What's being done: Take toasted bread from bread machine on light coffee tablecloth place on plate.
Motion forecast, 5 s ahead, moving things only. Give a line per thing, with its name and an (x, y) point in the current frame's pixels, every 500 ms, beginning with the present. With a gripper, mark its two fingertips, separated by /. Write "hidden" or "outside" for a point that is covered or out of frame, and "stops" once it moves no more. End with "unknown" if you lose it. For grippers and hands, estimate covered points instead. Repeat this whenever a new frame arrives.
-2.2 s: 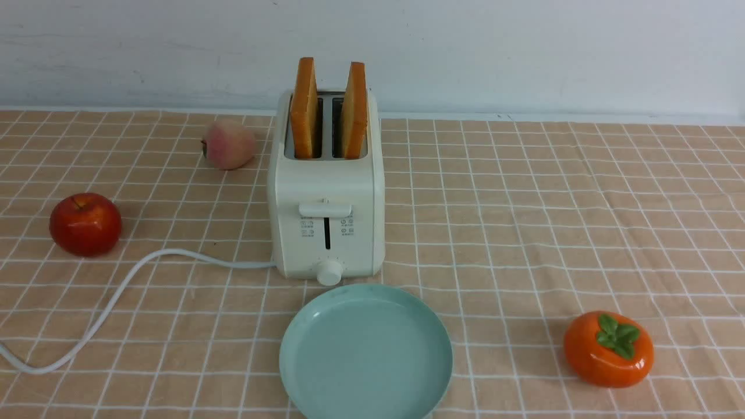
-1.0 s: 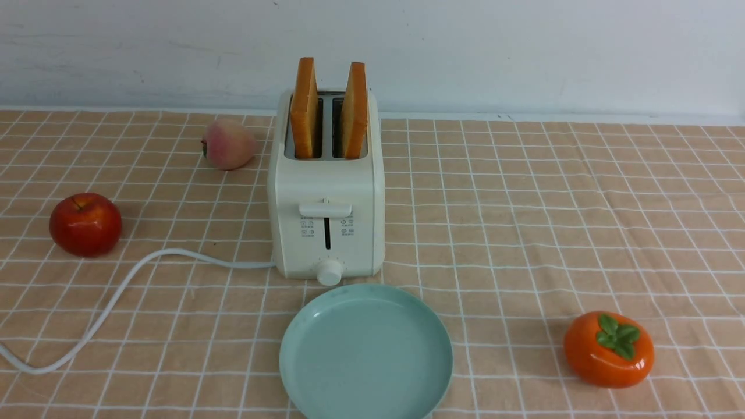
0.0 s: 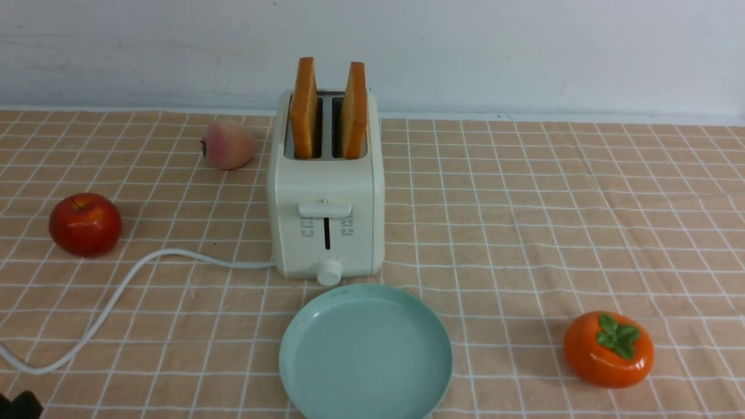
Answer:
slice of toasted bread: (355, 116) (355, 116) (355, 116) (355, 116) (355, 116) (354, 116) (369, 111) (451, 90) (395, 296) (380, 318) (366, 341)
robot's left gripper: outside/(27, 412) outside outside (111, 296)/(142, 287) (93, 291)/(125, 281) (88, 288)/(121, 278) (90, 288)/(123, 278) stops
robot's right gripper: outside outside outside (669, 230)/(697, 236) (428, 119)/(451, 122) (342, 107)/(379, 110) (355, 116)/(364, 116) outside (409, 283)/(418, 286) (395, 303)/(403, 308) (377, 328)/(408, 337)

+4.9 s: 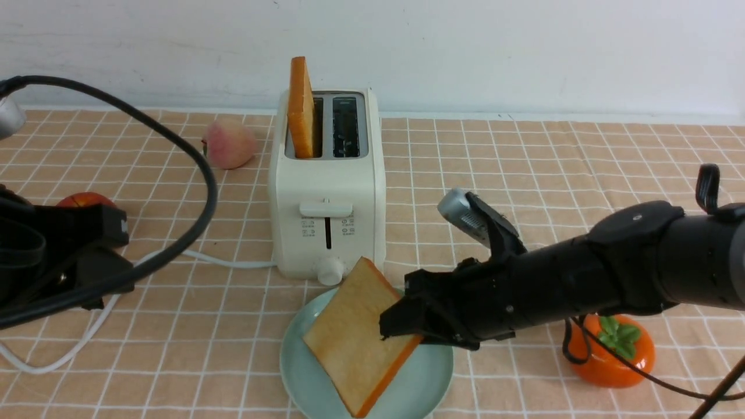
slice of toasted bread: (363, 338) (375, 353) stops
slice of toasted bread: (302, 114) (302, 114) (302, 114) (302, 114) (301, 115) (280, 86) (284, 106) (364, 268) (380, 324) (365, 340) (356, 348)
robot's left gripper: (96, 289)/(128, 278) (92, 257)/(129, 247) outside outside (265, 89)/(308, 82) (289, 94)/(302, 91) outside (378, 236)/(389, 231) (370, 281)/(378, 275) (356, 316)/(373, 302) (270, 251)/(326, 241)
robot's right gripper: (378, 326)/(397, 333) (413, 302)/(456, 278) (557, 234)/(593, 217) (577, 258)/(610, 243) (575, 258)/(608, 243) (574, 256)/(607, 241) (586, 253)/(619, 237) (588, 256)/(621, 239) (587, 256)/(620, 240) (585, 257)/(618, 241) (588, 262)/(621, 246)

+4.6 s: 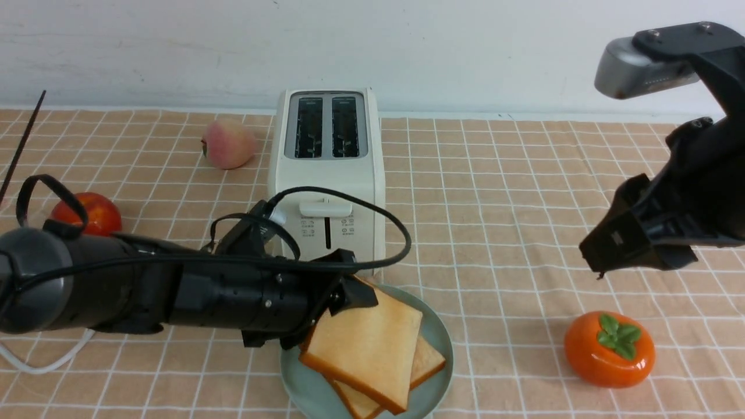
slice of toasted bread: (362, 343) (355, 349) stops
robot's left gripper: (348, 320)/(375, 298) (249, 226)/(304, 224) (97, 291)/(98, 291) (214, 375)/(214, 375) outside outside outside outside outside outside outside
robot's right gripper: (585, 258)/(618, 242) (590, 263)/(623, 246) (675, 225)/(693, 218) outside outside outside outside outside outside stops

